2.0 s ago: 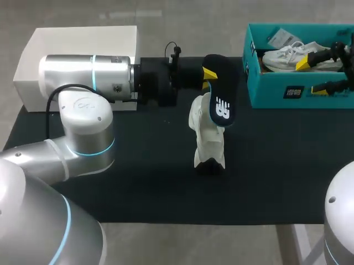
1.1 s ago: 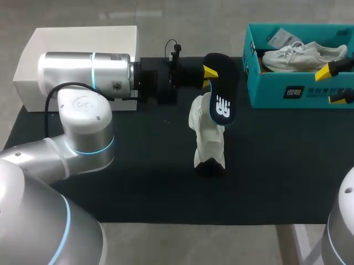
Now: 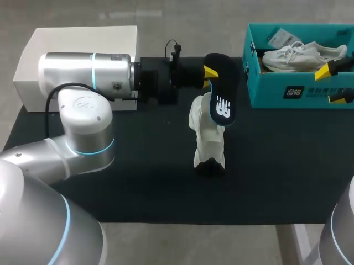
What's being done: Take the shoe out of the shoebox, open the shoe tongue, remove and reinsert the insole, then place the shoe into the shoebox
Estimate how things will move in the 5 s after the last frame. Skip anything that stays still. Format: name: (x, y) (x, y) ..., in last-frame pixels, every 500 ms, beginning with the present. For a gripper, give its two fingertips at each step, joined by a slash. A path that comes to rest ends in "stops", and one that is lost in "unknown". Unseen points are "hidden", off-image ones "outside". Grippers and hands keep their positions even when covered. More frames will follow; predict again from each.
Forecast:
black insole: (222, 88) (224, 94) (221, 103) (220, 115) (213, 140) (218, 142) (218, 137) (218, 137) (215, 139) (216, 136) (218, 134)
robot's left gripper: (217, 77)/(217, 77) (217, 82)/(217, 83) (214, 88)/(214, 89) (215, 104)/(214, 105) (210, 133)/(209, 134) (214, 135)/(214, 136) (212, 132)/(211, 132) (212, 131)/(212, 132) (211, 130)/(211, 131) (208, 136)/(208, 137) (214, 133)/(213, 133)

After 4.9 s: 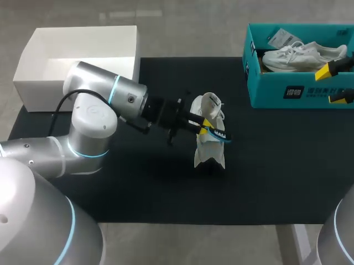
robot's left gripper: (213, 130)/(213, 131) (215, 133)/(215, 134) (213, 130)/(213, 131) (209, 128)/(209, 129) (209, 129)/(209, 130) (208, 130)/(208, 130) (206, 133)/(206, 133) (213, 123)/(207, 140) (209, 133)/(208, 136) (208, 129)/(208, 129) (215, 124)/(208, 136)

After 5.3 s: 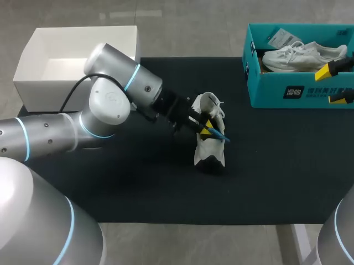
robot's left gripper: (213, 131)/(212, 134) (210, 131)/(210, 131) (216, 125)/(209, 136) (211, 130)/(211, 130) (213, 126)/(209, 134) (213, 131)/(211, 135) (212, 132)/(211, 132) (217, 129)/(212, 136) (212, 131)/(209, 135) (214, 139)/(214, 139) (218, 124)/(205, 139)

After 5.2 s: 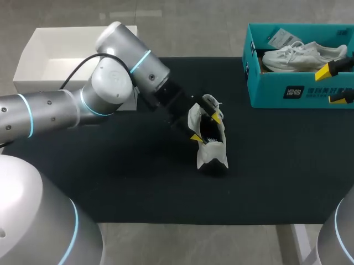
robot's left gripper: (219, 124)/(203, 140) (211, 127)/(209, 128) (208, 123)/(208, 123) (211, 129)/(211, 129) (210, 139)/(210, 139) (213, 147)/(213, 147) (215, 147)/(215, 147) (209, 146)/(209, 146) (212, 151)/(212, 151) (215, 147)/(215, 147) (217, 153)/(217, 153)

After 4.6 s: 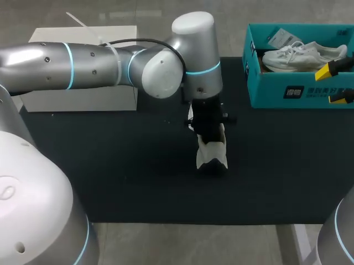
robot's left gripper: (215, 148)/(215, 148) (217, 152)/(217, 152) (214, 136)/(214, 136) (212, 131)/(212, 131) (212, 128)/(206, 128) (220, 127)/(199, 128) (219, 122)/(199, 123) (214, 102)/(194, 104) (209, 89)/(201, 90) (210, 103)/(210, 103) (206, 120)/(206, 120)

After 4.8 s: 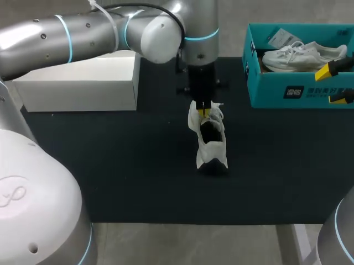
white sneaker: (209, 134) (209, 134) (209, 134) (209, 134) (209, 134) (209, 134) (209, 134) (209, 134) (209, 130) (206, 114) (204, 98)
robot's left gripper: (204, 114)/(204, 114) (206, 123)/(206, 123) (205, 120)/(205, 120) (207, 124)/(207, 124) (206, 134)/(206, 134) (214, 137)/(215, 148) (216, 138)/(217, 163) (213, 148)/(214, 172) (215, 163)/(215, 168) (217, 158)/(217, 162) (203, 140)/(203, 144)

